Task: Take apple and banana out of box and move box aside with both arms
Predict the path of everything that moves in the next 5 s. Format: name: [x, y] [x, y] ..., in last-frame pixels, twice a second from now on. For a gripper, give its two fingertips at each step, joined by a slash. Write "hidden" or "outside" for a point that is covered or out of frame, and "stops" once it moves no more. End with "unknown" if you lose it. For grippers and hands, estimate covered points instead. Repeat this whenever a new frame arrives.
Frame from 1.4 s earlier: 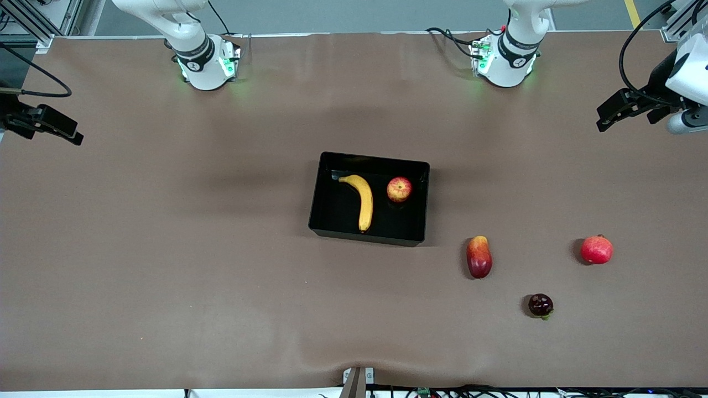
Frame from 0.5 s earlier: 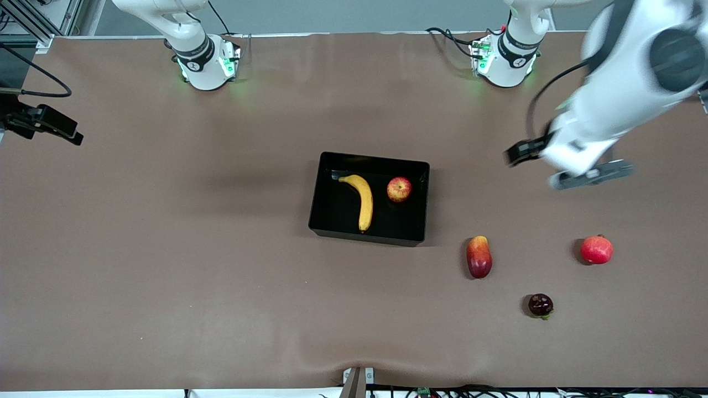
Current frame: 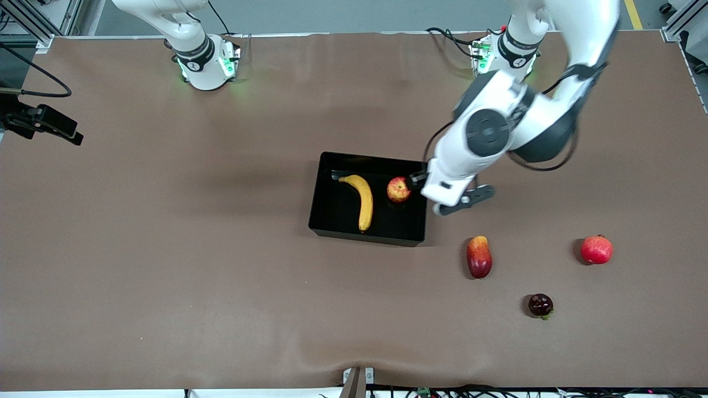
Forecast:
red-yellow apple: [399, 189] hidden hidden hidden [435, 200] [515, 206] [554, 231] [560, 244] [562, 253] [563, 261] [563, 261]
robot's left gripper: [415, 185]/[448, 172] [387, 189]/[416, 179] [384, 194]/[411, 184] [389, 194]/[410, 186] [399, 197]/[423, 187] [505, 212]/[533, 201] [549, 240]/[572, 228] [545, 251]/[566, 241] [549, 262]/[570, 253] [559, 268]/[587, 258] [505, 250]/[537, 241]
robot's right gripper: [35, 135]/[80, 141] [35, 135]/[79, 141] [35, 135]/[79, 141] [35, 135]/[79, 141] [35, 135]/[80, 141] [35, 135]/[80, 141] [35, 135]/[80, 141] [35, 135]/[80, 141] [35, 135]/[80, 141] [45, 136]/[89, 141] [78, 159]/[122, 161]

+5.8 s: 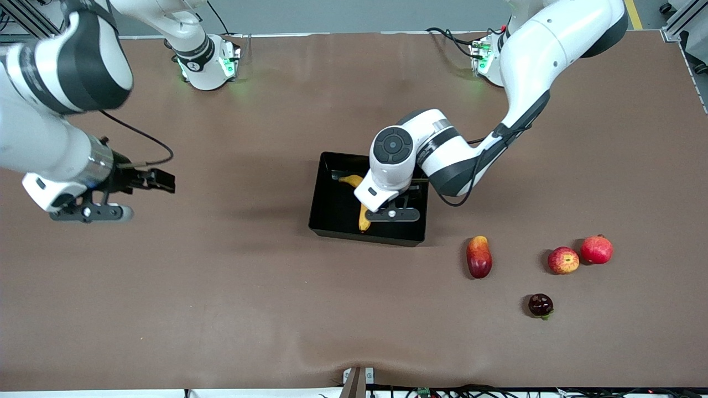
yellow banana: [360, 201] [356, 200] [353, 199] [352, 199] [372, 206] [445, 217] [512, 225] [513, 237] [512, 247] stops
black box: [370, 199] [370, 199] [370, 199] [369, 199] [368, 201] [368, 201] [368, 201] [367, 201] [359, 202] [311, 217] [248, 226]
robot's left gripper: [373, 199]/[404, 199] [355, 203]/[384, 205] [347, 196]/[373, 199] [349, 199]/[360, 200] [364, 203]/[378, 204] [451, 219]/[466, 217] [515, 224]/[528, 223] [517, 241]/[529, 240] [509, 246]/[528, 246] [526, 251]/[561, 249] [585, 221]/[630, 212]
robot's right gripper: [134, 191]/[173, 190] [165, 219]/[201, 217] [199, 233]/[232, 230] [222, 232]/[254, 228] [242, 221]/[273, 218] [274, 207]/[305, 205] [295, 199]/[325, 197] [304, 194]/[329, 192] [311, 200]/[313, 200] [263, 212]/[265, 212] [190, 215]/[192, 215]

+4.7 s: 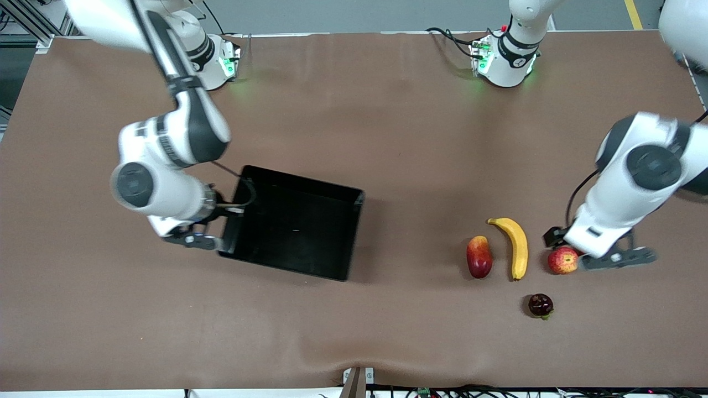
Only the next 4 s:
black box: [292, 223] [218, 228] [147, 233] [145, 228] stops
robot's left gripper: [554, 247]/[594, 243] [596, 203]/[645, 194] [602, 171]/[653, 163] [609, 144]/[658, 137] [600, 136]/[648, 130] [588, 133]/[635, 128] [594, 125]/[642, 121] [615, 116]/[663, 112] [617, 122]/[665, 118]
robot's right gripper: [234, 212]/[236, 212] [158, 219]/[160, 219] [93, 227]/[94, 228] [93, 225]/[95, 225] [73, 232]/[90, 231] [50, 235]/[84, 230] [63, 178]/[103, 179] [59, 143]/[100, 146] [48, 138]/[90, 142]

